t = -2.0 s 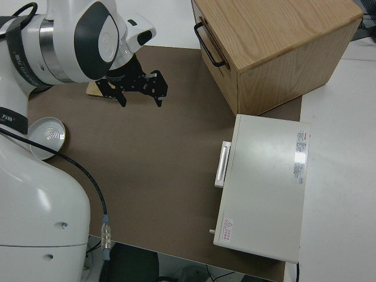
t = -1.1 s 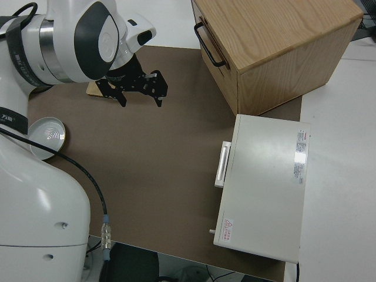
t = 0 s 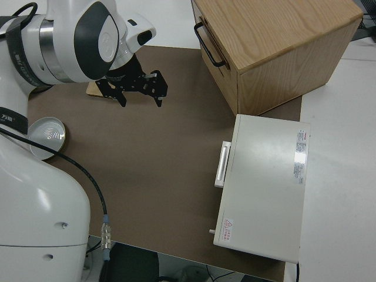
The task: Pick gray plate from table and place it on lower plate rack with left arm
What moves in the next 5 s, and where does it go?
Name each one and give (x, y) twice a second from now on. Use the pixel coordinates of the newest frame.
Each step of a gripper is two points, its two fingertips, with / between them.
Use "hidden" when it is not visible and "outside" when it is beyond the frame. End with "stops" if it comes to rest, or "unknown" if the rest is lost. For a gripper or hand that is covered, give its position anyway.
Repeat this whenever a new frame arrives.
gray plate: (46, 138) (46, 138) (47, 137) (47, 135) (47, 133) (46, 131) (45, 129) (40, 125) (27, 115) hidden hidden
left gripper: (19, 118)/(11, 142) (25, 121)/(17, 145) (29, 125)/(22, 145) (30, 130)/(25, 141) (30, 133)/(26, 138) (28, 131)/(25, 136) (27, 130)/(24, 134) (22, 125)/(19, 129) (9, 116)/(6, 119) outside outside

